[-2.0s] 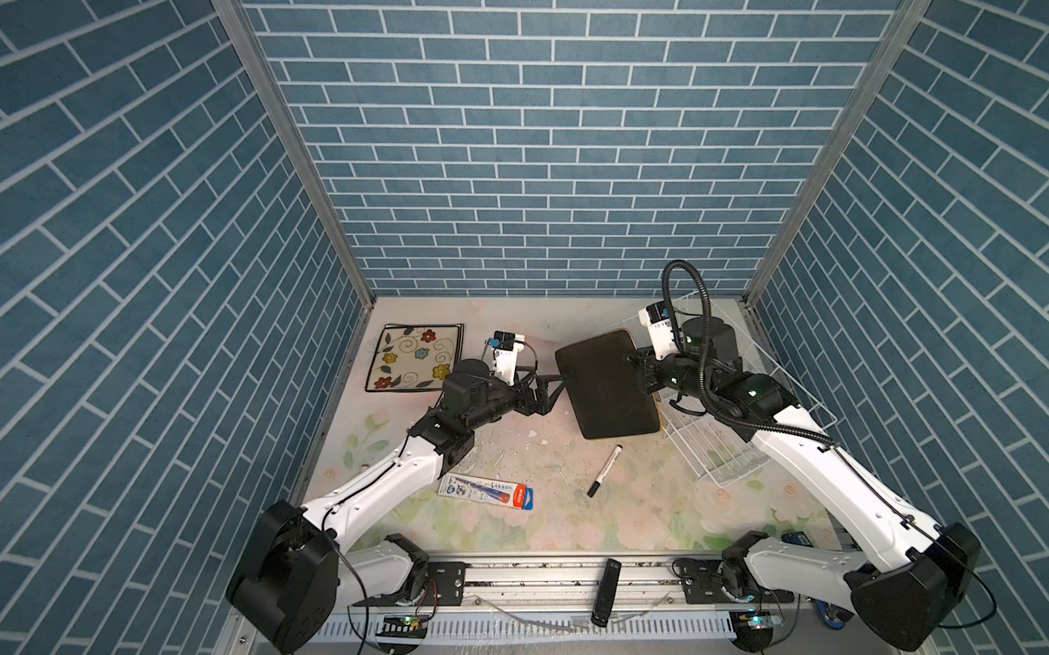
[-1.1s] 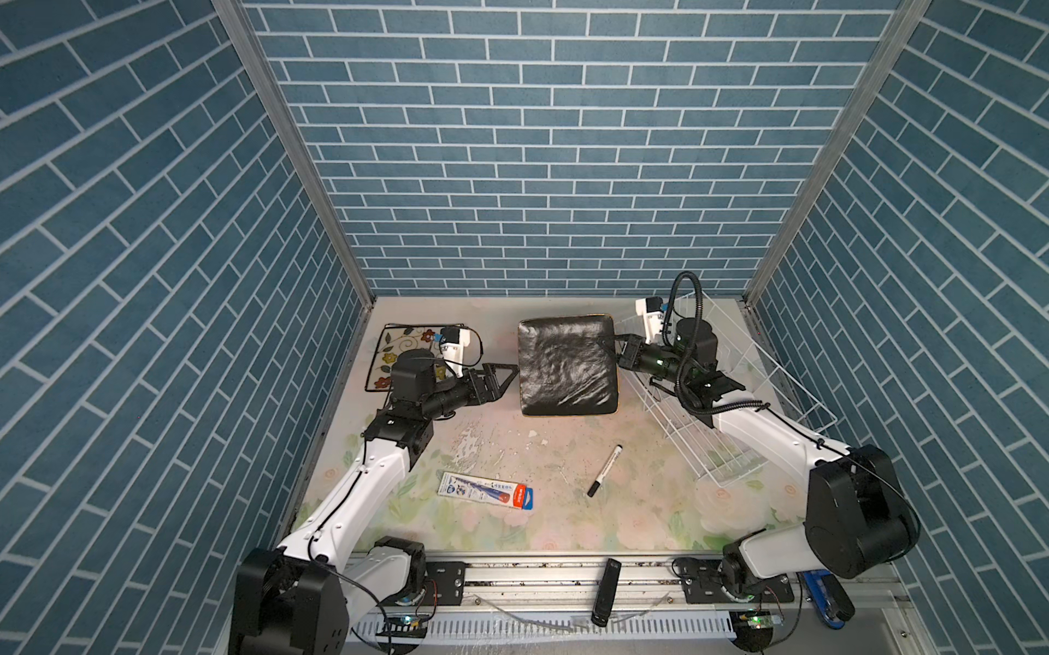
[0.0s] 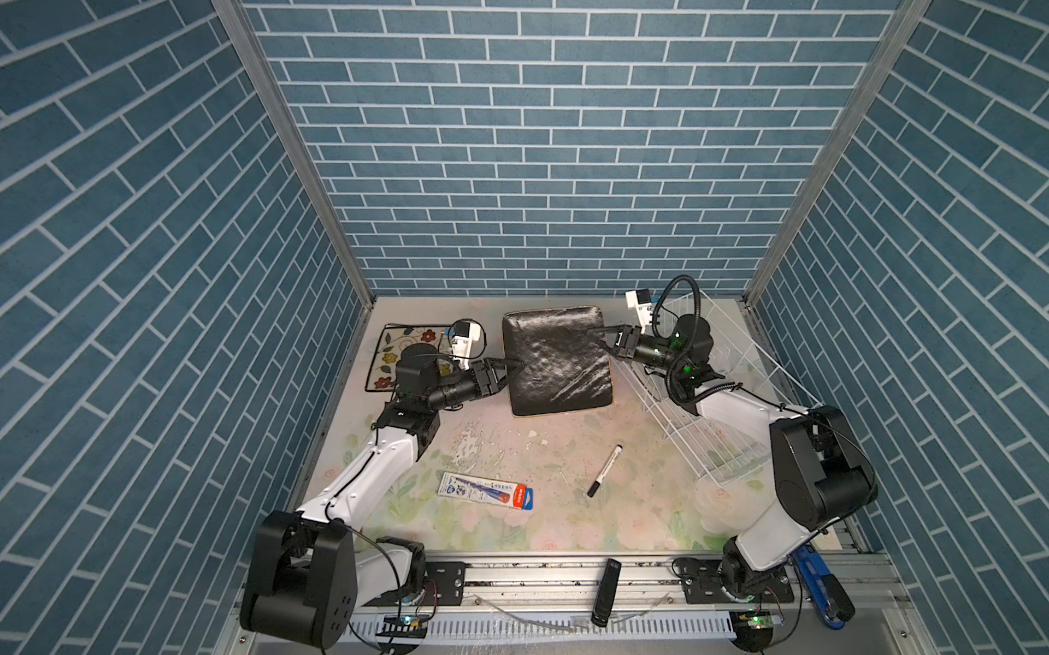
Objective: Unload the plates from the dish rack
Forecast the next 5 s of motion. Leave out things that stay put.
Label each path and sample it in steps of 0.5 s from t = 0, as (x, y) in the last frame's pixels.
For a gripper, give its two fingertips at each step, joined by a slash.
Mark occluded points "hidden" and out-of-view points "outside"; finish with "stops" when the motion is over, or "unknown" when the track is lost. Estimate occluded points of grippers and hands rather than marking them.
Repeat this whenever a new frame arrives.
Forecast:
black square plate: (557, 360) (557, 357) (558, 359) (552, 359) (505, 367) (460, 375) (436, 374) (419, 370) (413, 364) (405, 357) (404, 356)
robot's left gripper: (515, 369)/(523, 365) (528, 365)/(531, 363) (531, 363)/(532, 362) (526, 366)/(528, 364) (485, 377)/(487, 374) (445, 393)/(446, 389) (425, 395)/(426, 391) (415, 397)/(416, 392) (410, 386)/(410, 382) (403, 382)/(403, 378) (401, 380)/(401, 376)
robot's right gripper: (588, 331)/(588, 332) (589, 328)/(589, 328) (591, 327)/(591, 328) (601, 318)/(600, 327) (610, 324)/(613, 330) (610, 332)/(616, 338) (614, 345)/(633, 349) (605, 356)/(626, 358) (601, 359)/(623, 362) stops

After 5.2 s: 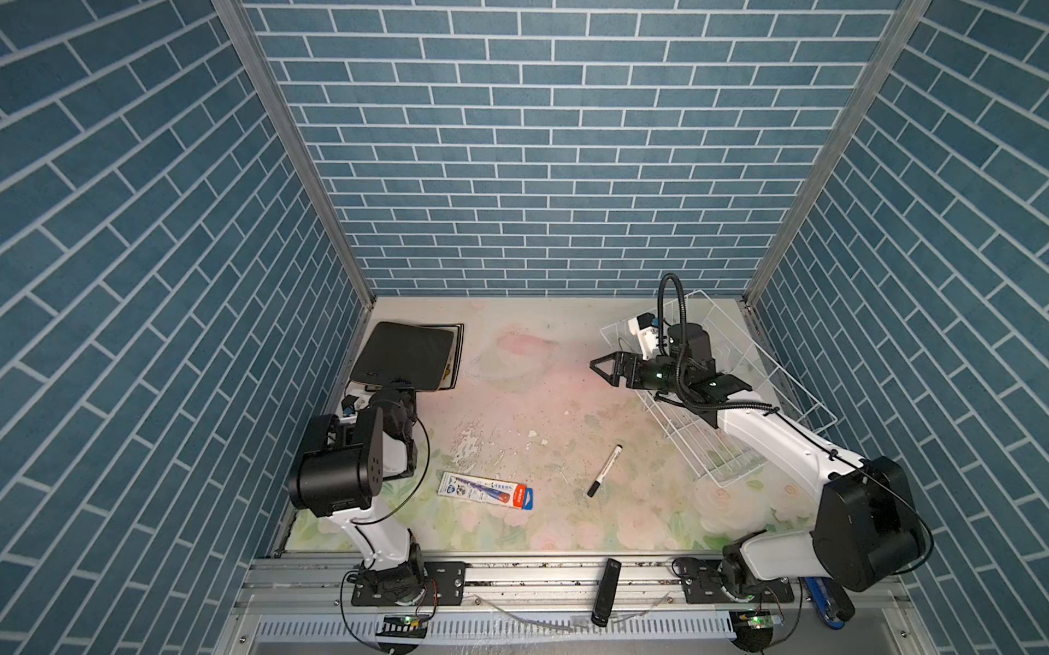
robot's left gripper: (402, 378)/(402, 374) (403, 378)/(403, 374) (404, 375)/(404, 371) (405, 374)/(405, 370) (406, 371)/(404, 363) (407, 371)/(405, 356) (410, 377)/(407, 356) (410, 381)/(408, 352) (410, 384)/(410, 351) (406, 391)/(410, 355) (390, 390)/(398, 353)

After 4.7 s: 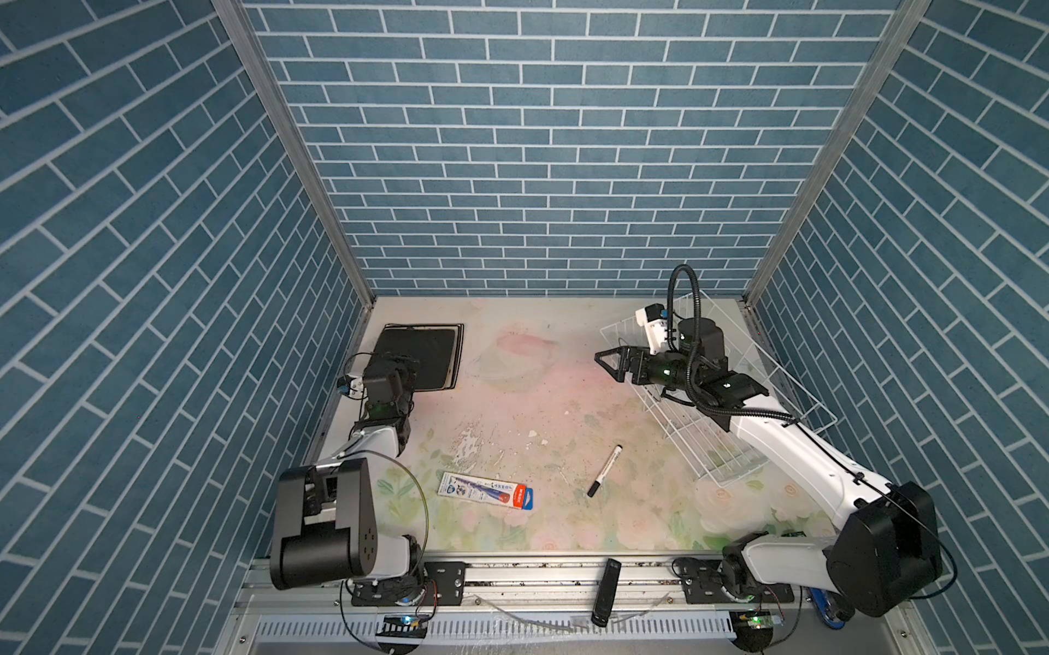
robot's left gripper: (400, 391)/(406, 356) (388, 392)/(396, 355) (385, 392)/(394, 353) (392, 386)/(401, 349) (391, 388)/(401, 350) (390, 380)/(409, 345) (443, 357)/(475, 338) (483, 369)/(518, 359) (491, 376)/(526, 367) stops
robot's right gripper: (596, 357)/(620, 357) (596, 357)/(620, 357) (595, 358)/(620, 358) (595, 359)/(619, 359) (595, 360)/(619, 360) (610, 356)/(643, 356) (637, 373)/(677, 366) (645, 378)/(683, 368) (641, 376)/(669, 365) (641, 372)/(663, 362) (639, 373)/(655, 365)

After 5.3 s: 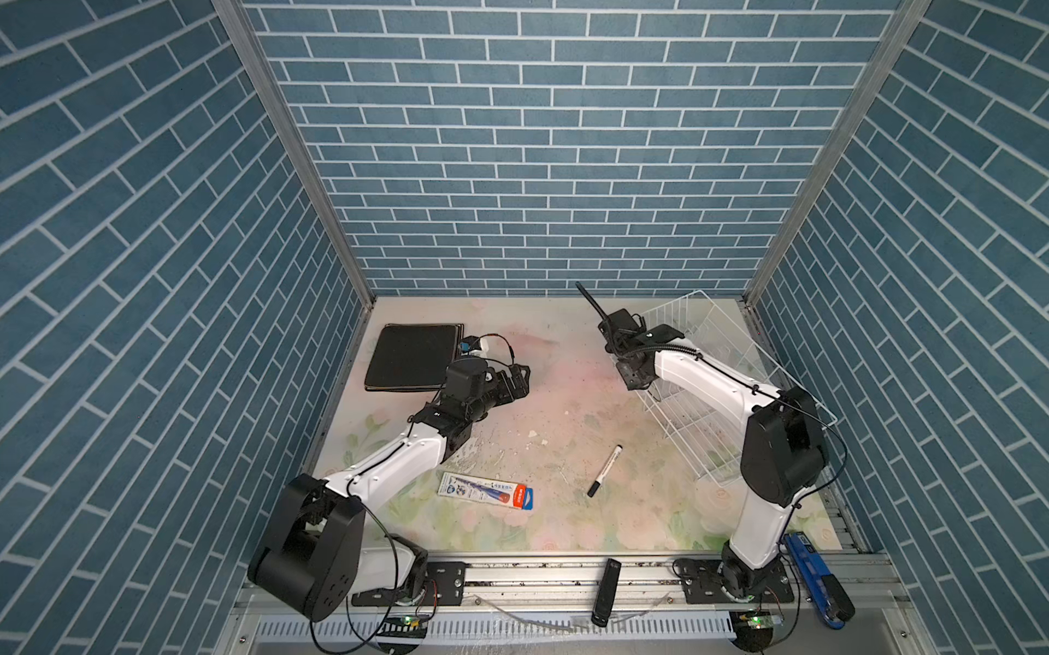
white round plate: hidden hidden hidden hidden hidden hidden hidden hidden hidden (631, 327) (609, 335)
robot's right gripper: (642, 373)/(655, 365) (644, 372)/(653, 367) (646, 369)/(651, 367) (648, 368)/(651, 366) (647, 366)/(650, 364) (647, 363)/(650, 361) (652, 355)/(655, 354) (658, 343)/(661, 341) (665, 326)/(668, 324) (650, 330)/(653, 329) (626, 344)/(629, 344)

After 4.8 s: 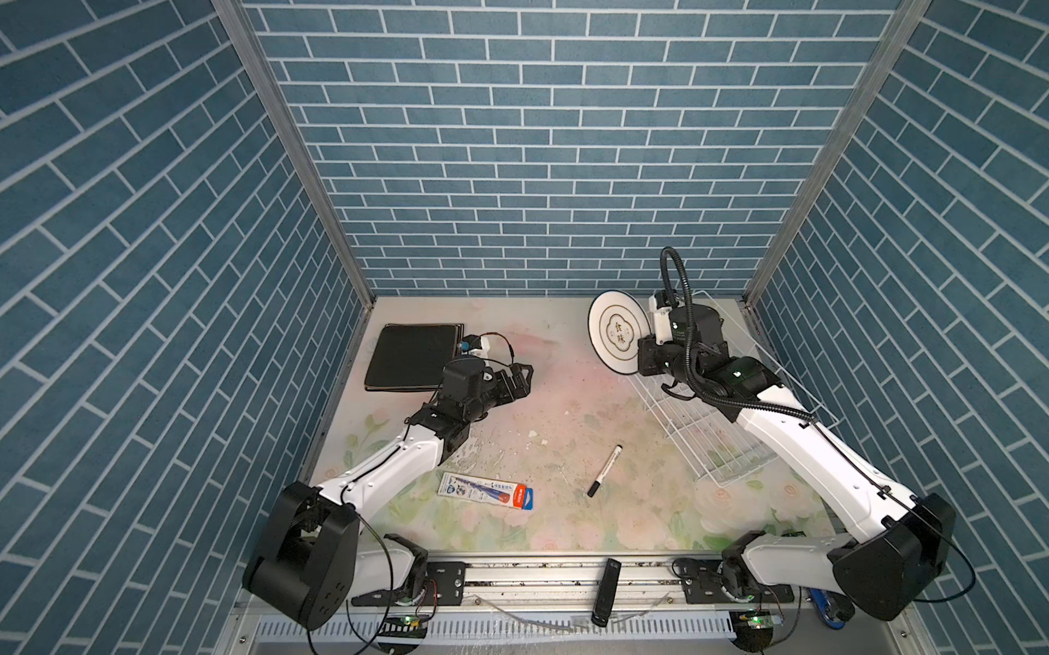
white round plate: (620, 332) (593, 338) (571, 343) (566, 346) (564, 348) (561, 353) (552, 357) (541, 363) (535, 374) stops
robot's left gripper: (499, 379)/(532, 369) (515, 370)/(540, 360) (526, 366)/(541, 357) (532, 360)/(539, 355) (534, 357)/(537, 355) (534, 358)/(535, 357) (527, 361)/(528, 360) (517, 371)/(518, 369) (512, 385)/(513, 383) stops
robot's right gripper: (638, 342)/(642, 342) (610, 346)/(612, 346) (593, 352)/(595, 353) (588, 356)/(589, 357) (585, 359)/(586, 359) (582, 357)/(589, 362) (580, 356)/(596, 368) (590, 353)/(610, 363) (596, 353)/(620, 362) stops

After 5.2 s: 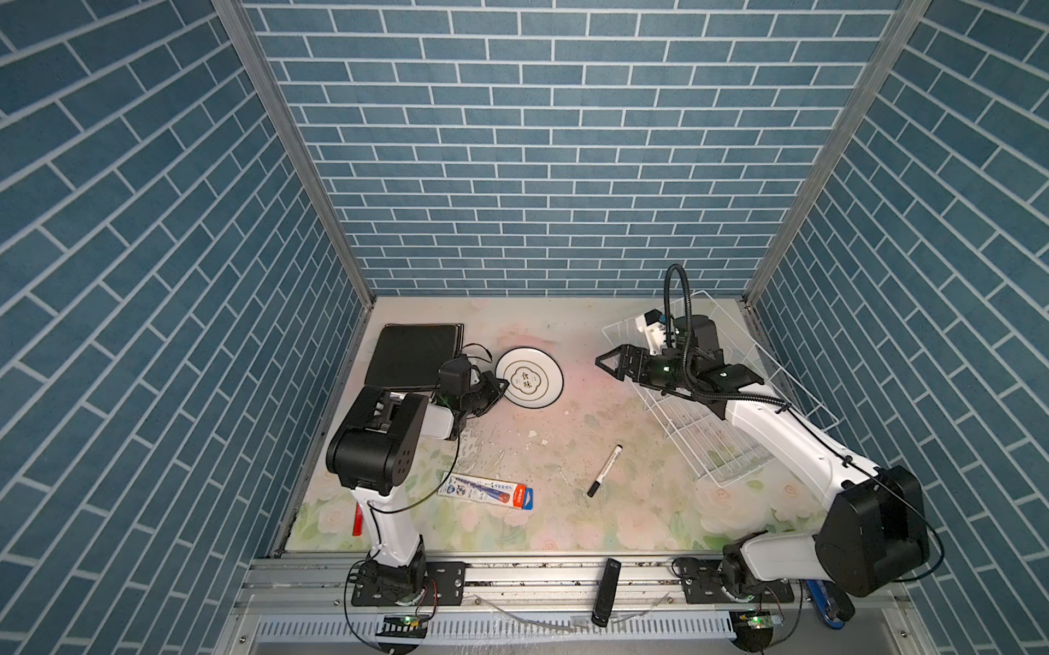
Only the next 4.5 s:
robot's left gripper: (507, 384)/(508, 383) (502, 387)/(509, 379) (486, 391)/(510, 370) (467, 380)/(497, 364) (426, 368)/(468, 366) (404, 378)/(450, 378) (401, 389)/(445, 387) (400, 400)/(442, 396) (403, 382)/(444, 379) (403, 384)/(444, 381)
robot's right gripper: (598, 361)/(623, 369) (599, 361)/(625, 368) (603, 360)/(631, 366) (645, 365)/(683, 370) (708, 387)/(753, 397) (708, 392)/(751, 401) (704, 388)/(747, 394) (699, 391)/(740, 394) stops

